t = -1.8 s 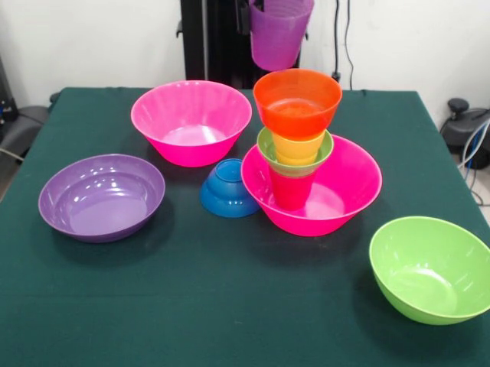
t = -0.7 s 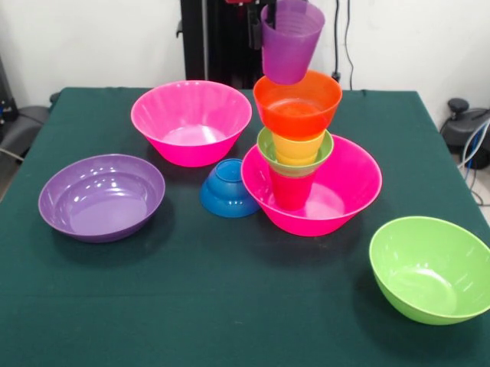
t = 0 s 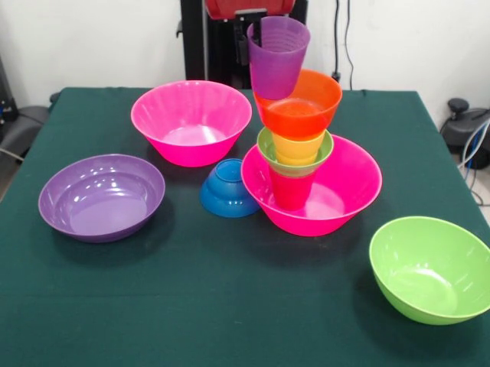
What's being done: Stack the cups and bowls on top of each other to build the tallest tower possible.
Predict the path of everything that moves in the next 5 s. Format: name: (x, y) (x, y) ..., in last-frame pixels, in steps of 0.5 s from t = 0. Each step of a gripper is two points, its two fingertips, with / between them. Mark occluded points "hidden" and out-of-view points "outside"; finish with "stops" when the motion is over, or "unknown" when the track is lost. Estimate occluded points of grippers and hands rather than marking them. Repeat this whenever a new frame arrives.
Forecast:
purple cup: (277, 57) (291, 53) (299, 51) (288, 54) (286, 54) (300, 51) (303, 51) (299, 53) (296, 67) (293, 78) (291, 80)
orange bowl: (297, 103) (297, 103) (297, 103) (297, 103) (292, 101) (290, 101) (289, 100) (289, 95) (287, 95) stops
gripper: (253, 64)/(253, 64) (265, 59)/(265, 59) (276, 58)/(276, 58) (264, 60)/(264, 60) (261, 59)/(261, 59) (276, 57)/(276, 57) (281, 57)/(281, 57) (277, 56)/(277, 56) (274, 69)/(274, 69) (271, 86)/(271, 86) (267, 88)/(267, 88)

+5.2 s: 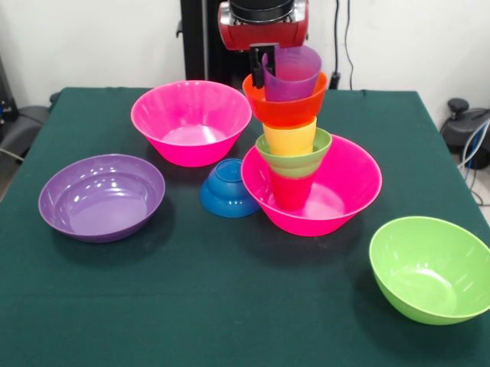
purple cup: (291, 80) (294, 80) (295, 74) (281, 74) (275, 76) (287, 77) (295, 77) (294, 77) (293, 78) (291, 79) (287, 80)
orange bowl: (285, 97) (284, 99) (284, 99) (276, 99) (272, 99) (279, 89) (282, 87) (282, 90) (282, 91) (283, 91) (279, 93)
gripper: (268, 88)/(268, 88) (270, 90)/(270, 90) (271, 83)/(271, 83) (283, 73)/(263, 73) (287, 80)/(256, 81) (278, 81)/(264, 82) (271, 83)/(271, 83) (272, 82)/(272, 82) (268, 85)/(268, 85) (266, 85)/(266, 85) (263, 86)/(263, 86)

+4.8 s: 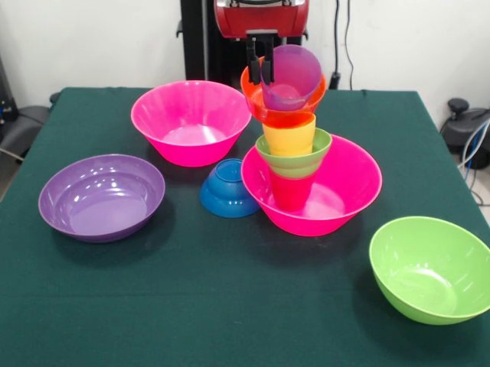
purple cup: (290, 78) (283, 84) (280, 85) (272, 92) (198, 148) (190, 242) (209, 278) (207, 277) (189, 270) (164, 262) (149, 258)
orange bowl: (283, 92) (272, 96) (264, 103) (261, 103) (213, 169) (198, 188) (196, 208) (196, 213) stops
yellow cup: (289, 136) (285, 137) (283, 138) (282, 138) (277, 138) stops
gripper: (265, 84)/(265, 84) (258, 89)/(258, 89) (253, 86)/(253, 86) (257, 86)/(252, 86) (274, 86)/(241, 86) (275, 86)/(242, 86) (276, 98)/(242, 98) (282, 133)/(268, 133) (303, 133)/(303, 133) (301, 129)/(301, 129) (289, 117)/(289, 117)

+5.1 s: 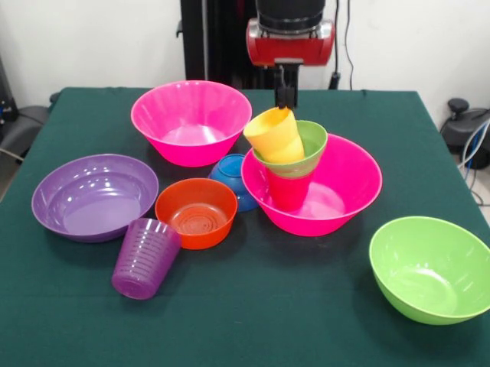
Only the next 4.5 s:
purple cup: (146, 258) (156, 260) (164, 261) stops
yellow cup: (275, 137) (278, 136) (283, 137) (283, 137) (283, 137) (283, 137) (283, 137) (280, 137) (305, 137) (345, 137)
small green bowl: (290, 148) (290, 148) (290, 148) (290, 148) (290, 148) (290, 148) (290, 148) (291, 148) (304, 149) (341, 150)
red cup: (289, 184) (289, 184) (289, 184) (289, 184) (289, 184) (289, 184) (289, 184) (290, 184) (296, 182) (312, 174)
gripper: (289, 111)/(289, 111) (290, 76)/(290, 76) (280, 93)/(280, 93) (259, 109)/(259, 109) (257, 110)/(257, 110) (265, 110)/(265, 110) (266, 115)/(266, 115) (271, 141)/(271, 141) (312, 148)/(312, 148) (340, 152)/(340, 152)

